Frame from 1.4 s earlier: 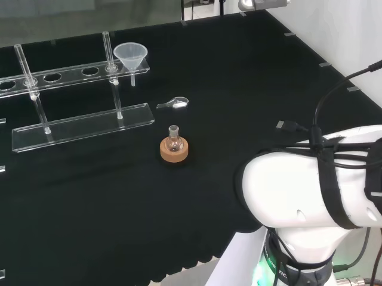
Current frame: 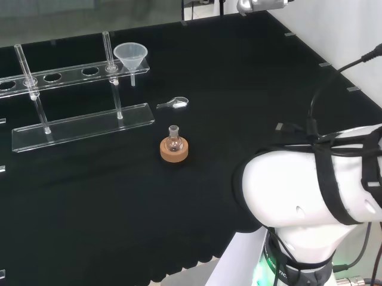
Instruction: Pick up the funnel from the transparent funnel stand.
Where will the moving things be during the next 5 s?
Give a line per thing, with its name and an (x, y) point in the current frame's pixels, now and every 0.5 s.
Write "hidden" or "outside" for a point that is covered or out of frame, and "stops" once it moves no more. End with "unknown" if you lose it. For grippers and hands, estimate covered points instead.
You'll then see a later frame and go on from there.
robot's hand: outside outside outside (144, 5) (131, 19) (119, 31) (116, 42) (120, 47) (123, 47) (128, 52) (131, 56)

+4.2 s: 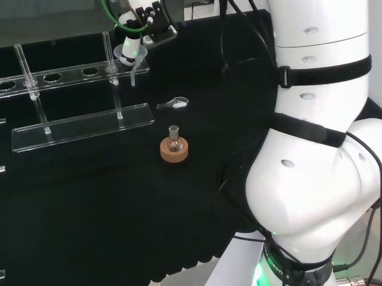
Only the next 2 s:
translucent plastic funnel: (131, 59) (131, 59) (131, 59) (130, 56) (130, 51)
robot's hand: (128, 50) (124, 52) (132, 54) (136, 56) (136, 44)

